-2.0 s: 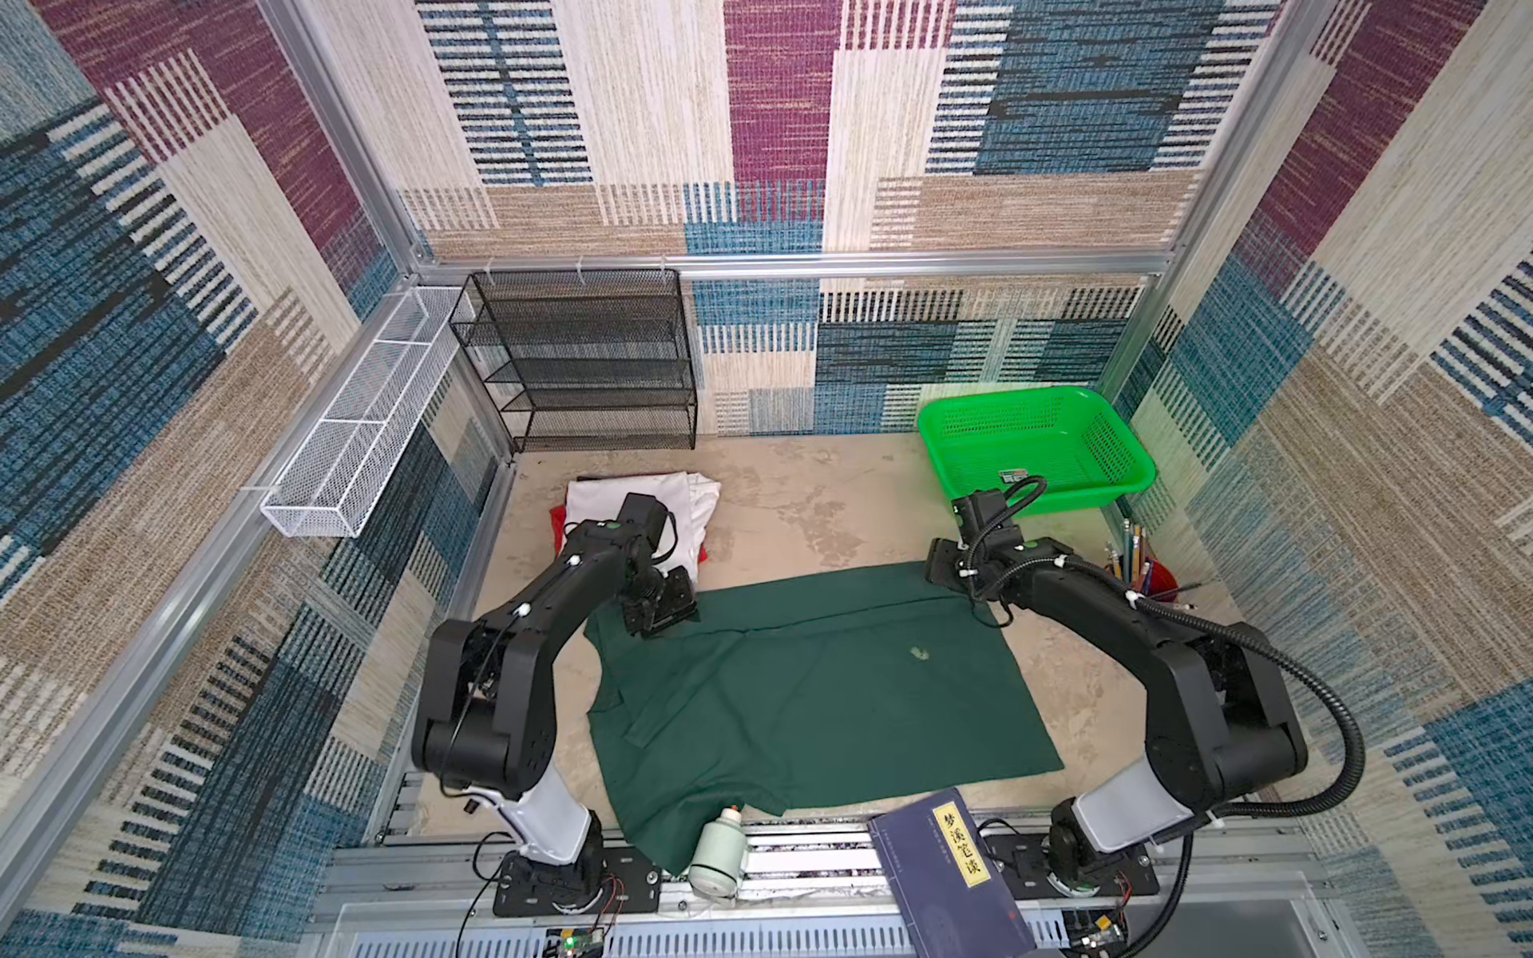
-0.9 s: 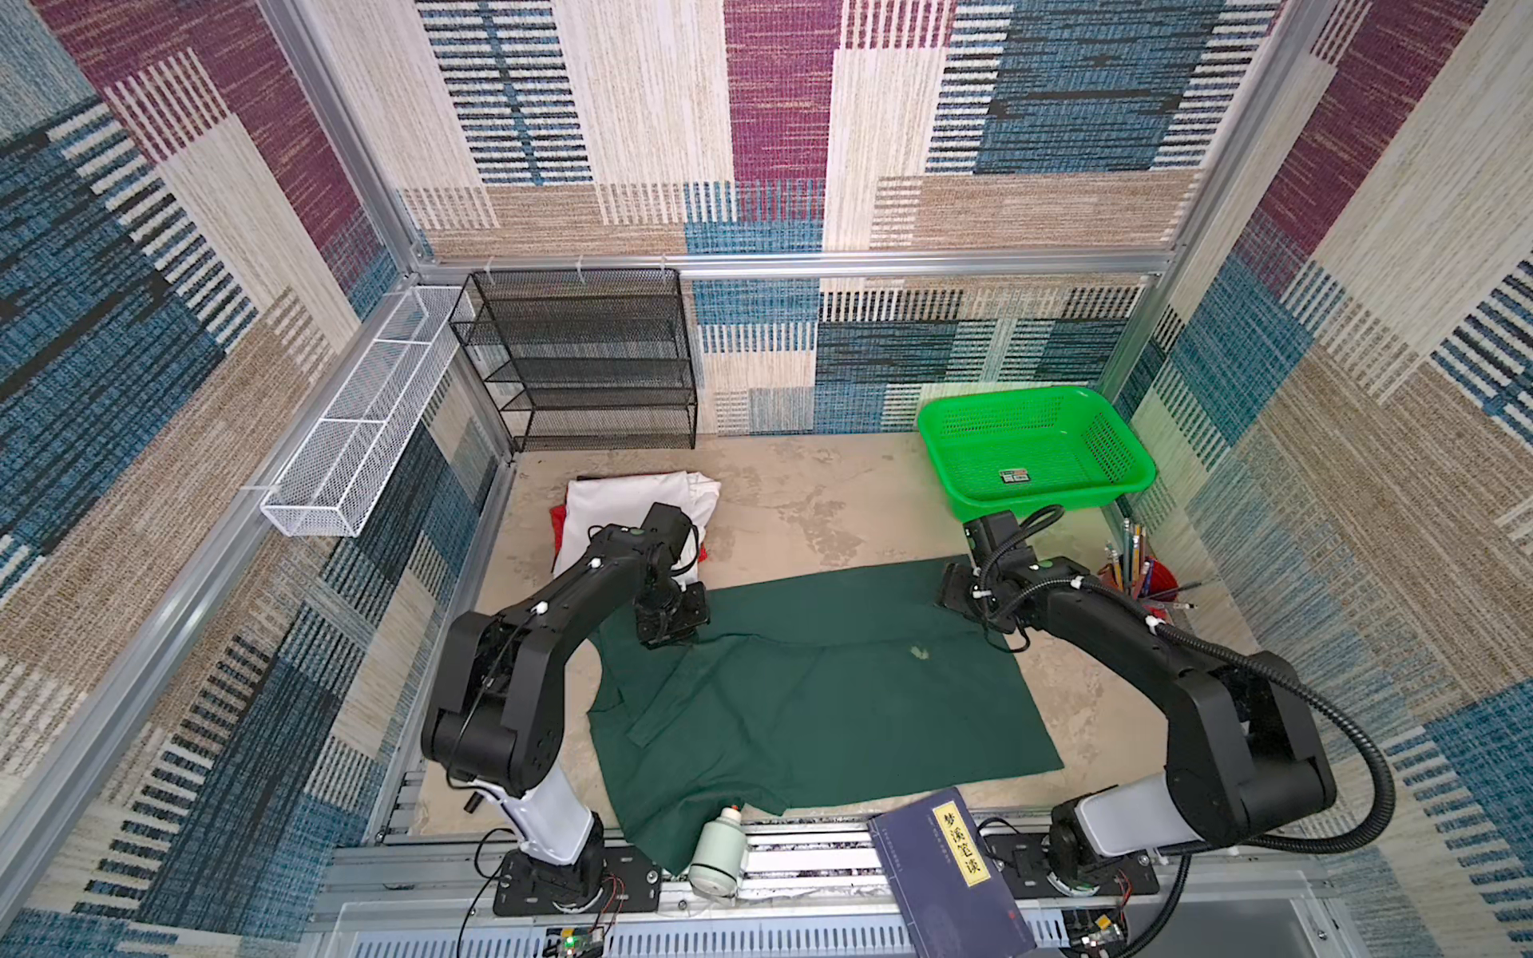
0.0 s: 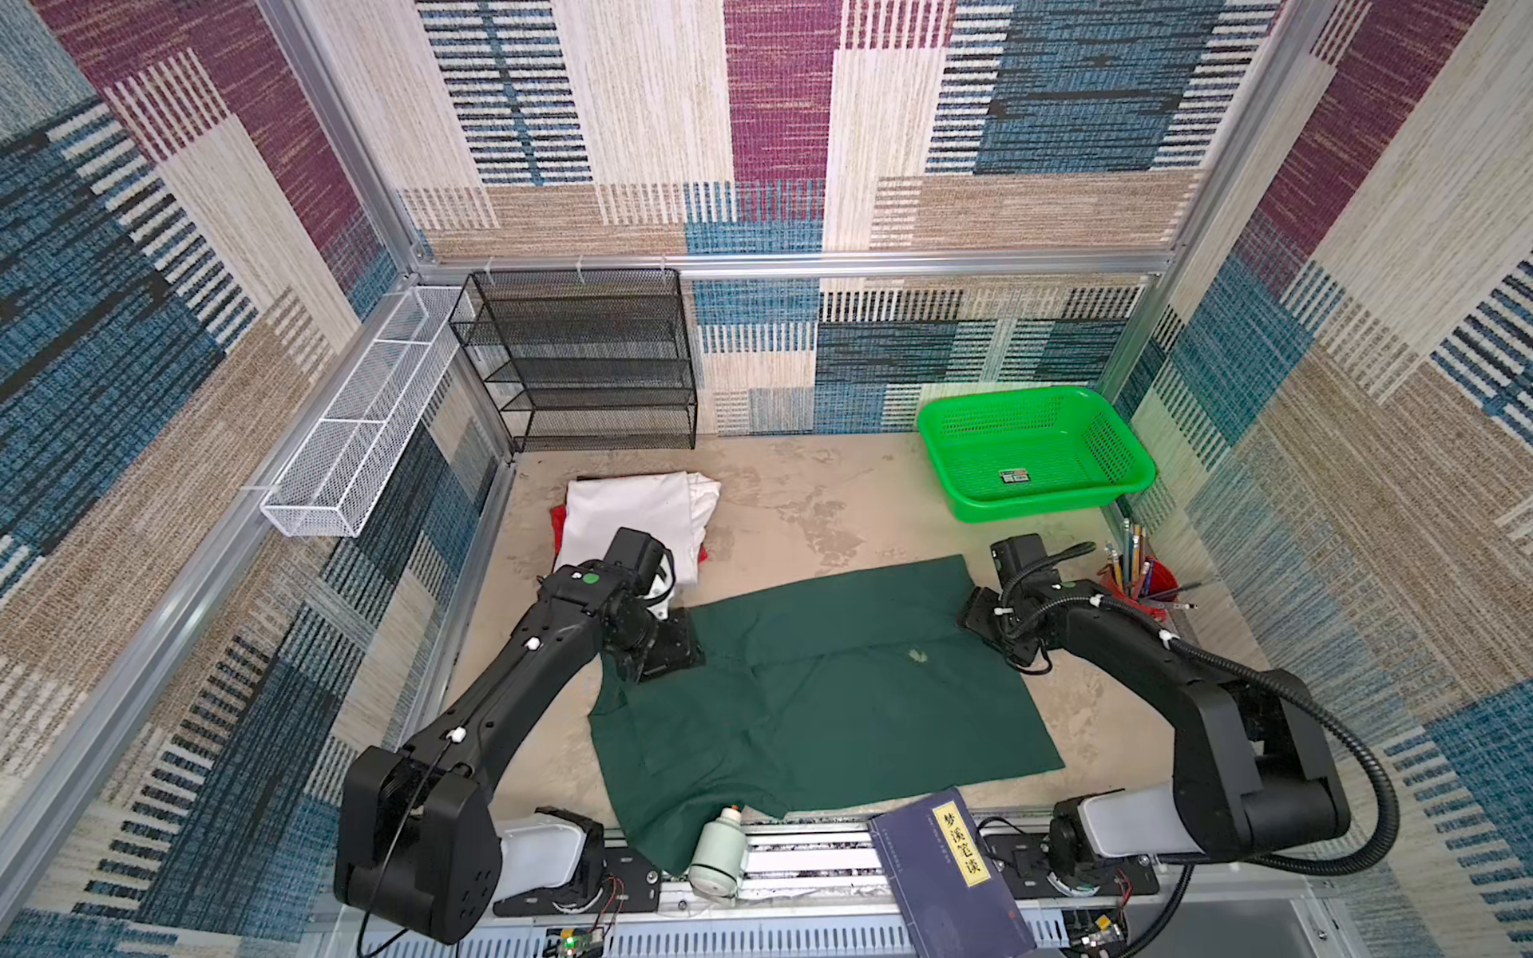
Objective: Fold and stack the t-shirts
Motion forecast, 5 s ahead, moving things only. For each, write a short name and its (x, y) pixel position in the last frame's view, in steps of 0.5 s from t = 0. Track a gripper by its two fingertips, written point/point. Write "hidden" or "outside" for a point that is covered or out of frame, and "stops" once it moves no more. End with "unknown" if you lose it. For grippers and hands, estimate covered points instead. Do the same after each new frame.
left gripper: (640, 680)/(699, 663) (611, 687)/(663, 661) (616, 701)/(666, 671) (612, 684)/(660, 654) (604, 651)/(648, 622) (588, 627)/(627, 600) (589, 632)/(628, 608) (594, 635)/(630, 606) (594, 644)/(630, 613) (597, 660)/(630, 629) (598, 661)/(630, 631)
right gripper: (963, 618)/(987, 639) (965, 613)/(987, 635) (965, 597)/(986, 618) (960, 576)/(979, 597) (945, 557)/(964, 576) (935, 560)/(956, 579) (929, 560)/(951, 580) (932, 556)/(953, 575) (941, 553)/(961, 575) stops

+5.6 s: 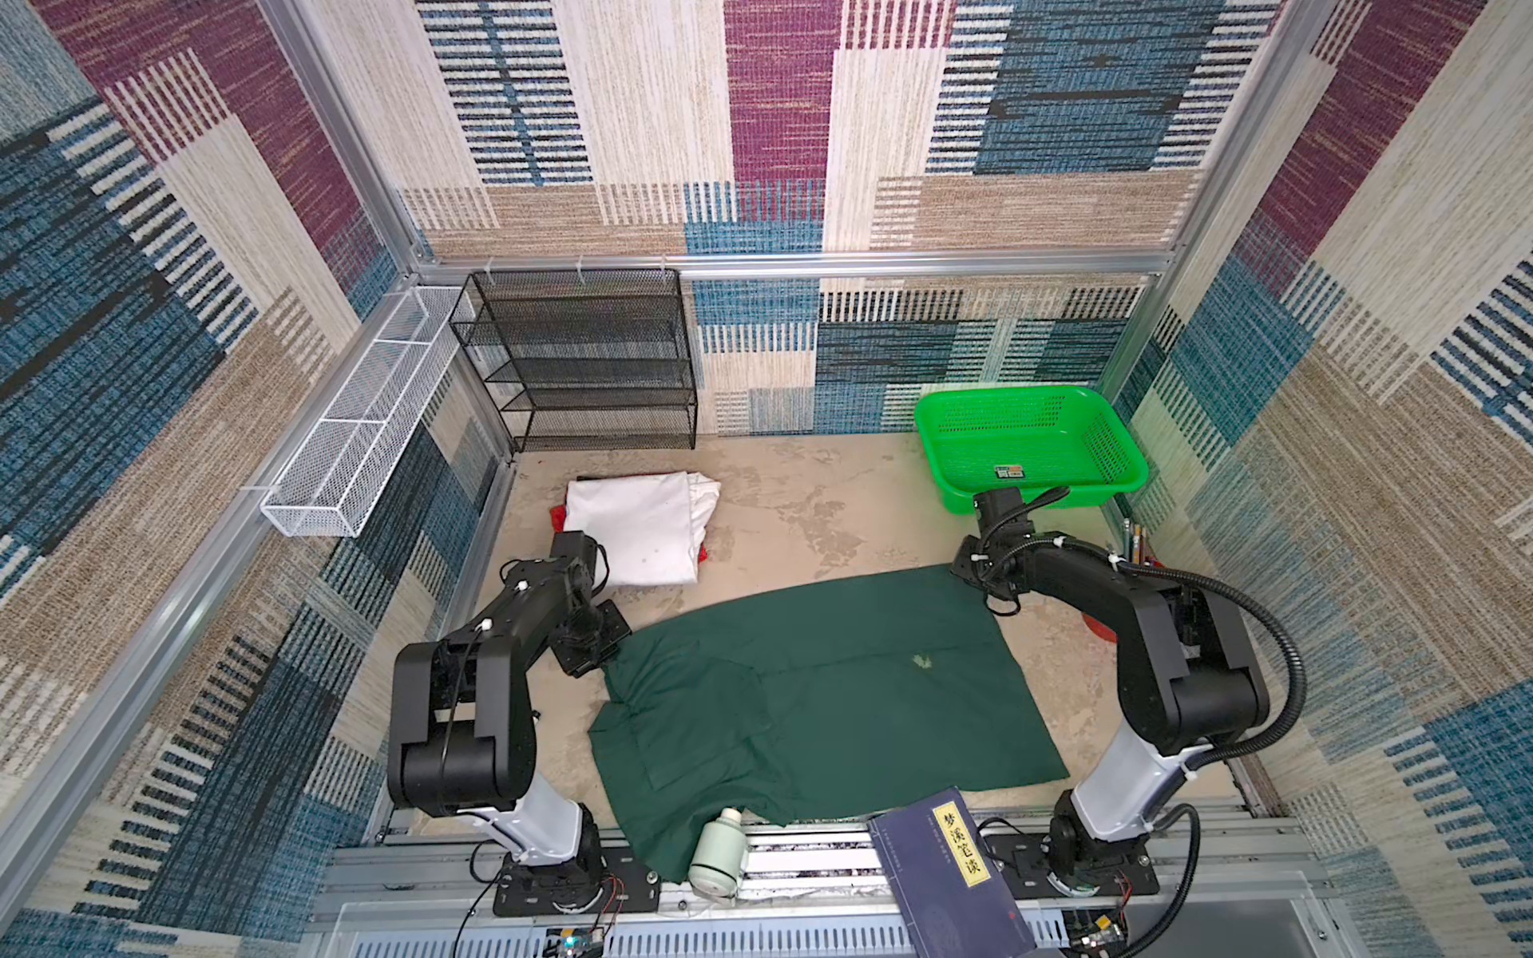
dark green t-shirt: (807, 707) (807, 707) (806, 705) (800, 691) (782, 657) (774, 648) (766, 639) stops
left gripper: (599, 663)/(630, 635) (599, 663)/(630, 635) (596, 651)/(624, 625) (590, 615)/(611, 596) (584, 577)/(606, 558) (580, 565)/(604, 545) (576, 553)/(602, 532) (594, 694)/(628, 667) (622, 790)/(667, 757) (628, 762)/(687, 728) (629, 746)/(684, 715)
right gripper: (953, 563)/(970, 582) (953, 568)/(970, 588) (958, 569)/(974, 590) (969, 556)/(983, 580) (970, 536)/(985, 558) (970, 535)/(987, 557) (970, 534)/(989, 556) (977, 630)/(997, 653) (973, 674)/(996, 696) (961, 666)/(989, 690) (958, 661)/(987, 685)

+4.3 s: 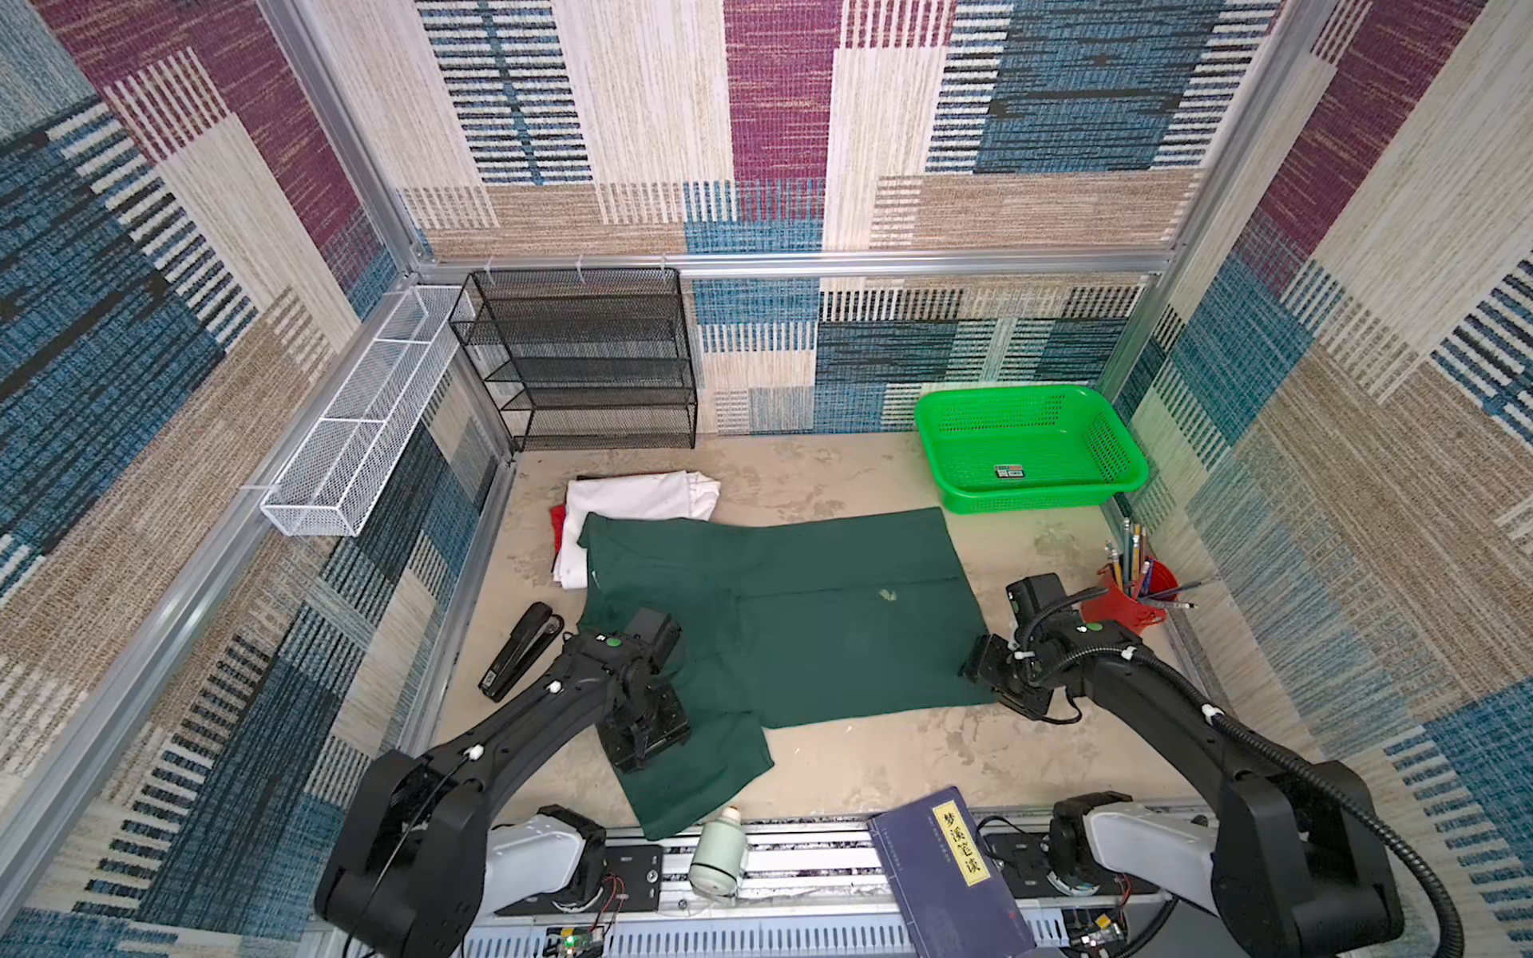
dark green t-shirt: (764, 637) (764, 637) (764, 635) (764, 632) (763, 631) (762, 631) (761, 630) (759, 630) (759, 632) (763, 624) (769, 601)
left gripper: (628, 769)/(687, 733) (629, 753)/(686, 720) (620, 734)/(675, 703) (609, 723)/(663, 692) (612, 748)/(663, 715) (615, 773)/(663, 738) (617, 792)/(662, 756) (610, 791)/(654, 755) (609, 795)/(643, 761) (613, 756)/(652, 720) (599, 666)/(632, 639)
right gripper: (963, 668)/(989, 692) (959, 663)/(988, 687) (958, 659)/(987, 684) (959, 657)/(988, 683) (966, 661)/(992, 686) (972, 665)/(996, 690) (979, 670)/(1000, 694) (986, 676)/(1004, 698) (991, 669)/(1006, 691) (990, 641)/(1004, 665) (977, 601)/(992, 623)

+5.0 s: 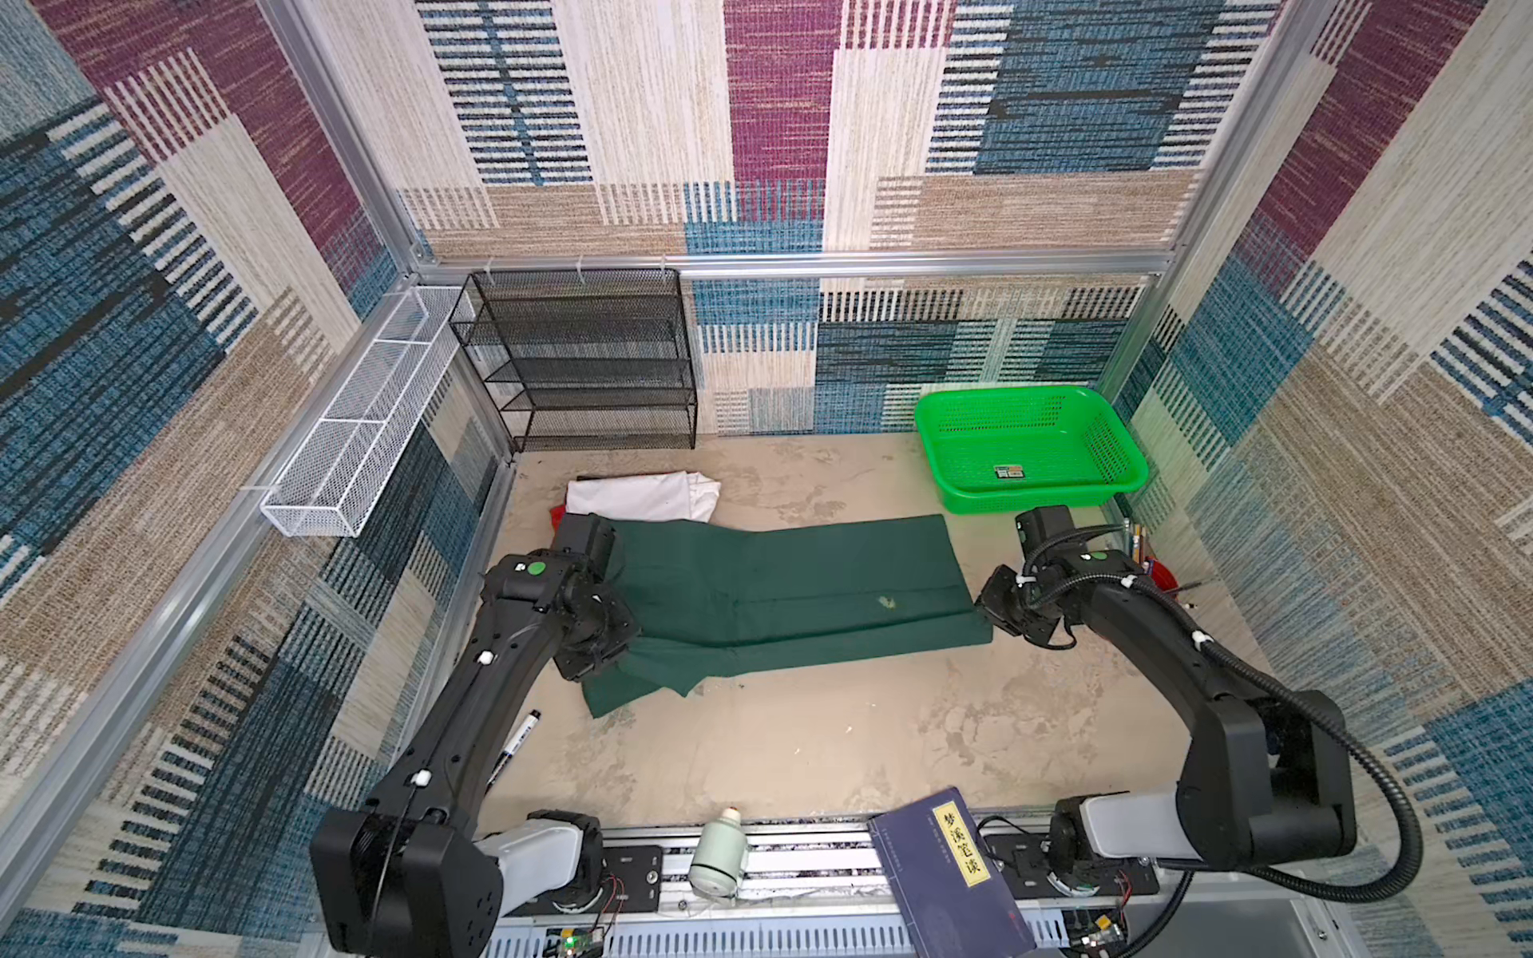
left gripper: (599, 666)/(632, 639) (600, 607)/(635, 584) (605, 575)/(639, 552) (611, 570)/(646, 544) (614, 581)/(654, 556) (626, 607)/(671, 583) (652, 613)/(699, 589) (652, 623)/(697, 599) (649, 599)/(690, 580) (642, 582)/(686, 564) (635, 565)/(682, 548)
right gripper: (977, 601)/(992, 623) (961, 570)/(981, 594) (947, 547)/(968, 570) (936, 546)/(961, 571) (935, 566)/(964, 591) (934, 577)/(965, 604) stops

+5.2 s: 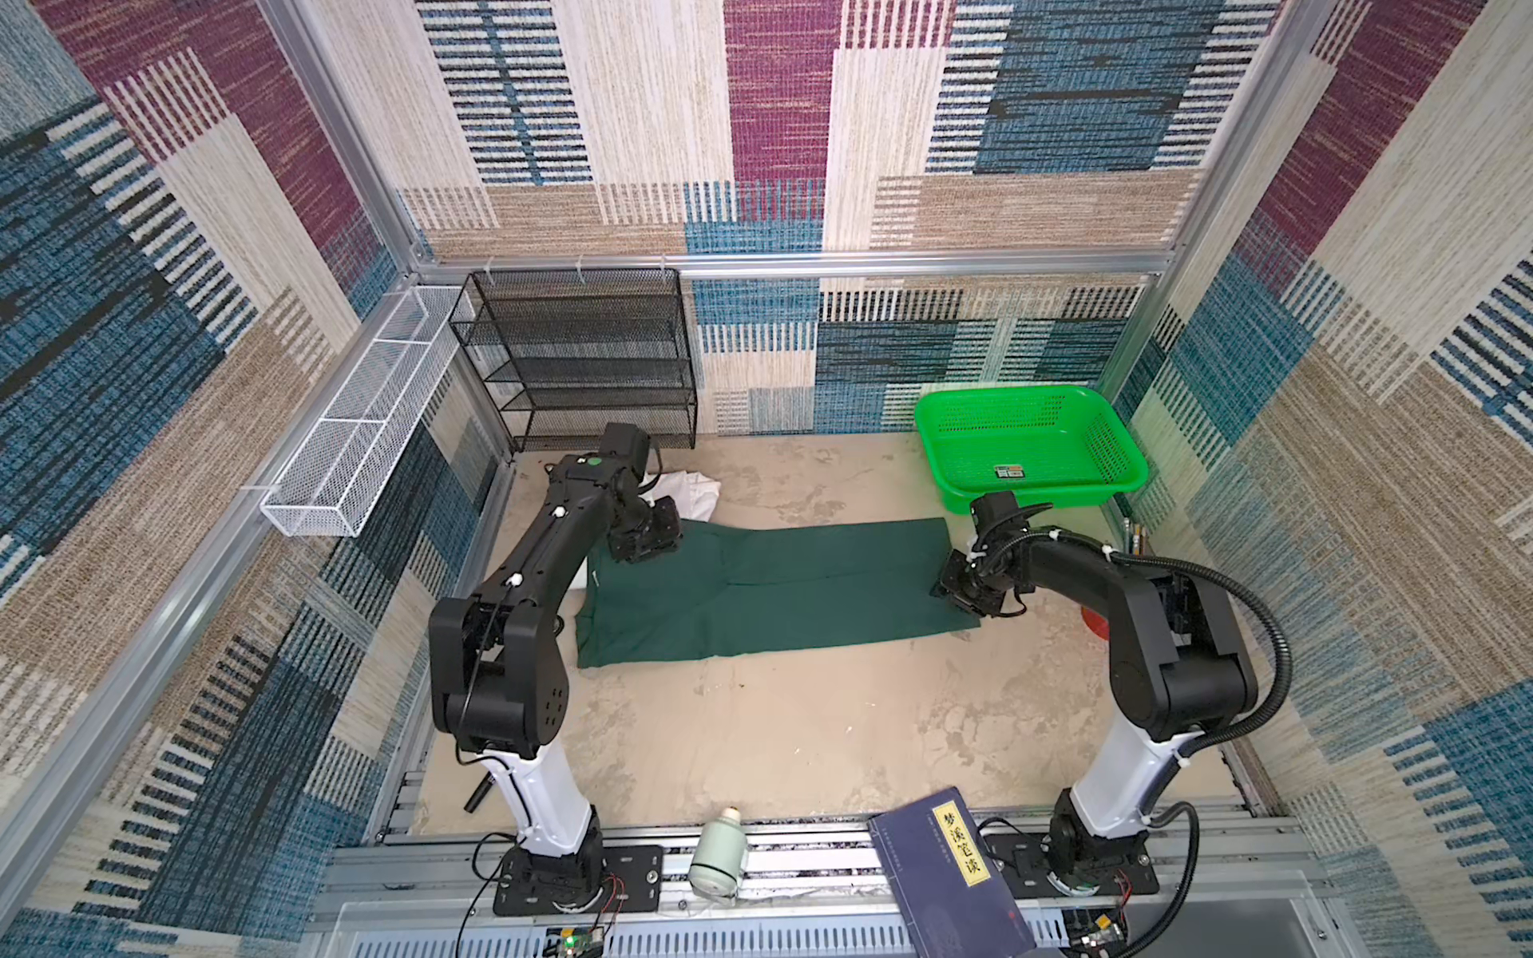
dark green t-shirt: (769, 587) (769, 587) (769, 587) (769, 587) (782, 593) (814, 608) (825, 614) (839, 619) (889, 635) stops
left gripper: (632, 558)/(680, 541) (603, 574)/(647, 552) (574, 585)/(615, 558) (565, 529)/(604, 500) (577, 517)/(614, 488) (577, 527)/(616, 498) (577, 527)/(616, 498) (577, 526)/(616, 497) (593, 526)/(635, 498) (682, 555)/(735, 541) (725, 601)/(783, 594)
right gripper: (934, 587)/(968, 611) (934, 587)/(968, 611) (934, 587)/(968, 611) (937, 589)/(970, 613) (954, 599)/(987, 624) (996, 623)/(1028, 651) (953, 602)/(987, 630) (918, 581)/(956, 607) (968, 601)/(1004, 627) (968, 628)/(1005, 655) (968, 642)/(1006, 668)

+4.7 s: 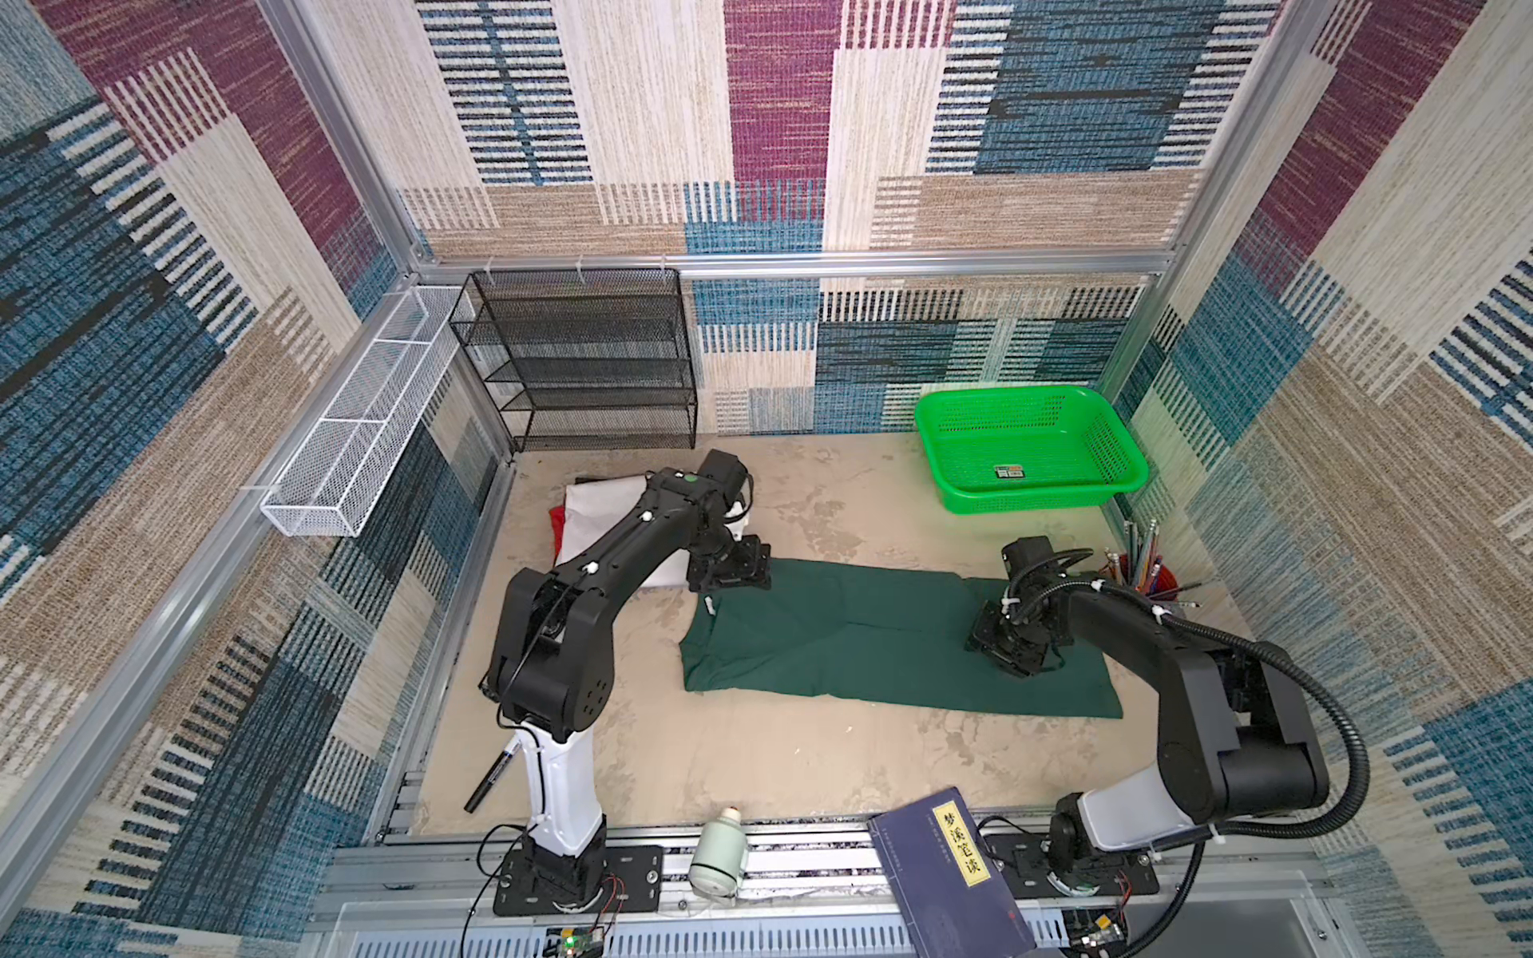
dark green t-shirt: (889, 635) (890, 633) (893, 622) (851, 625) (813, 624) stops
left gripper: (711, 594)/(769, 584) (732, 604)/(789, 598) (768, 569)/(819, 562) (790, 511)/(829, 496) (781, 485)/(815, 467) (747, 536)/(782, 518) (715, 677)/(761, 663) (710, 762)/(760, 754) (719, 777)/(759, 773) stops
right gripper: (968, 642)/(1006, 668) (968, 642)/(1006, 668) (935, 642)/(975, 667) (837, 659)/(880, 678) (784, 641)/(829, 656) (835, 665)/(876, 682) (884, 729)/(924, 746) (890, 766)/(926, 782) (890, 772)/(921, 786) (896, 774)/(923, 785) (898, 763)/(923, 774)

